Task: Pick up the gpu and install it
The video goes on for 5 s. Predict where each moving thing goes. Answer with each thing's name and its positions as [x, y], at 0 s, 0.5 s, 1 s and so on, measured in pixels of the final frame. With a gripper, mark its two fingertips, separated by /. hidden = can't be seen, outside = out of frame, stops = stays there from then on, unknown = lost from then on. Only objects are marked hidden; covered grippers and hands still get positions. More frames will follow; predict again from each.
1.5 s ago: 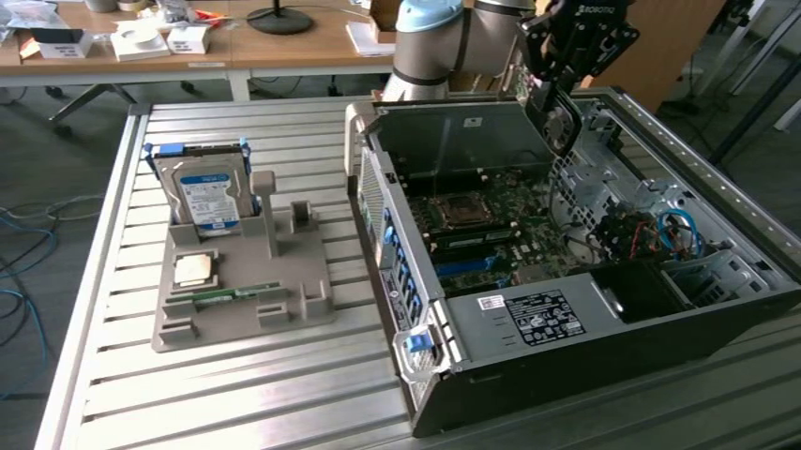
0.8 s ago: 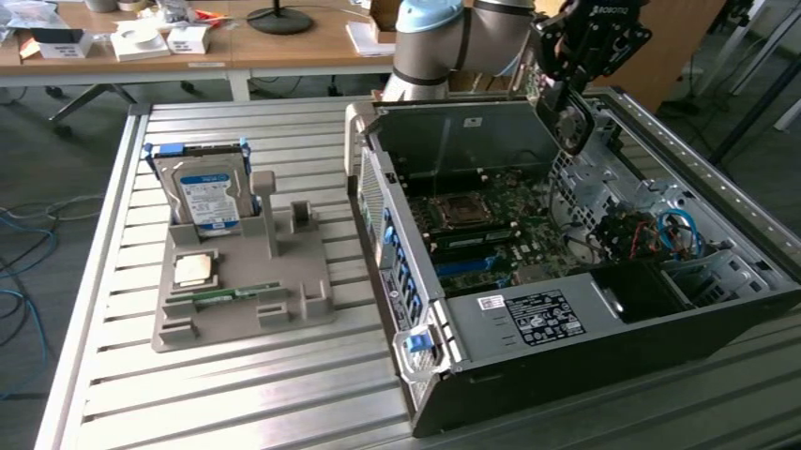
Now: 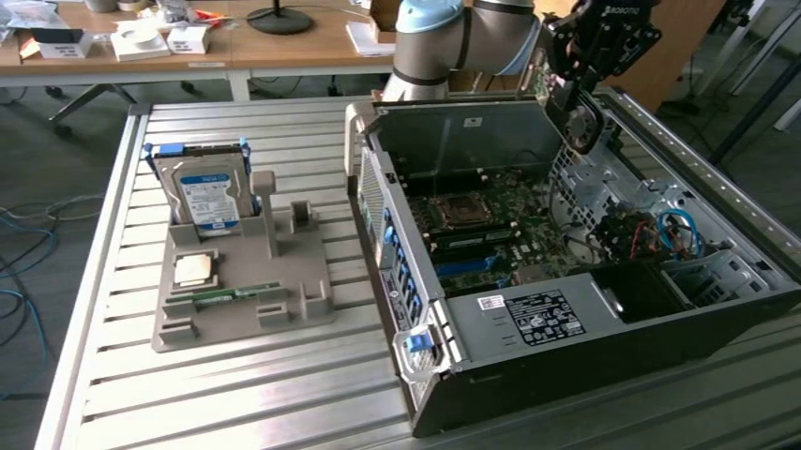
graphics card: [567, 105] [566, 109] [565, 113] [564, 115] [563, 116] [561, 120] stops
gripper: [575, 99]/[562, 99] [575, 101]/[563, 101] [573, 106]/[561, 107] [571, 110]/[559, 111] [571, 110]/[559, 111] [570, 112]/[558, 113] stops

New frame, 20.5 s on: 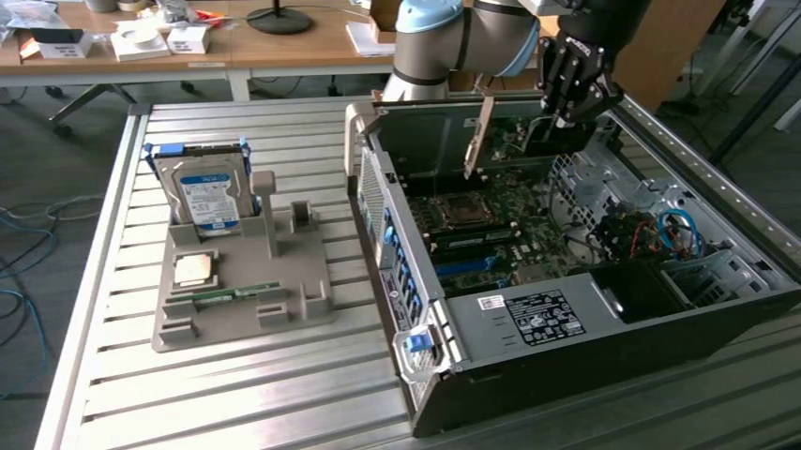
graphics card: [534, 136] [537, 140] [539, 143] [541, 146] [542, 147] [539, 148] [533, 149] [530, 150] stops
gripper: [544, 125]/[551, 134] [546, 127]/[553, 136] [550, 132]/[556, 140] [552, 135]/[559, 144] [553, 136]/[559, 145] [552, 136]/[558, 145] [545, 136]/[551, 145] [542, 137]/[548, 146] stops

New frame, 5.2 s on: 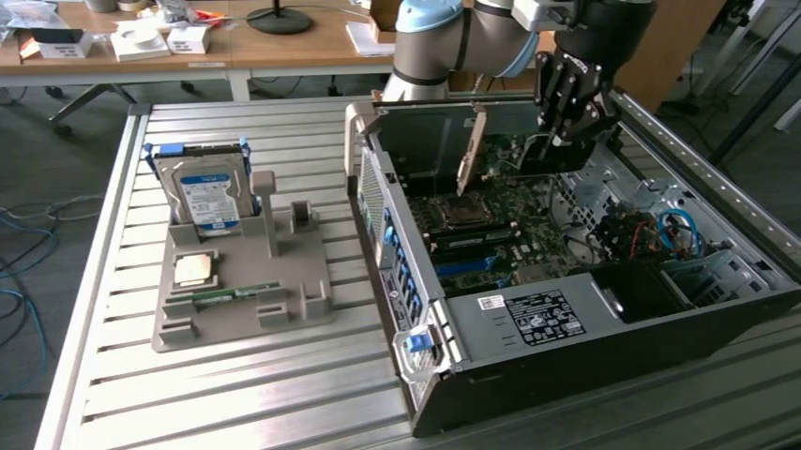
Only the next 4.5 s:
graphics card: [528, 155] [528, 157] [528, 159] [528, 160] [528, 162] [528, 163] [528, 164] [527, 166] [523, 173] [519, 178]
gripper: [541, 143]/[547, 152] [540, 146]/[546, 155] [540, 149]/[546, 158] [539, 150]/[545, 159] [540, 151]/[546, 160] [541, 153]/[547, 162] [541, 153]/[547, 162] [540, 155]/[546, 165] [537, 161]/[543, 170] [535, 167]/[541, 176]

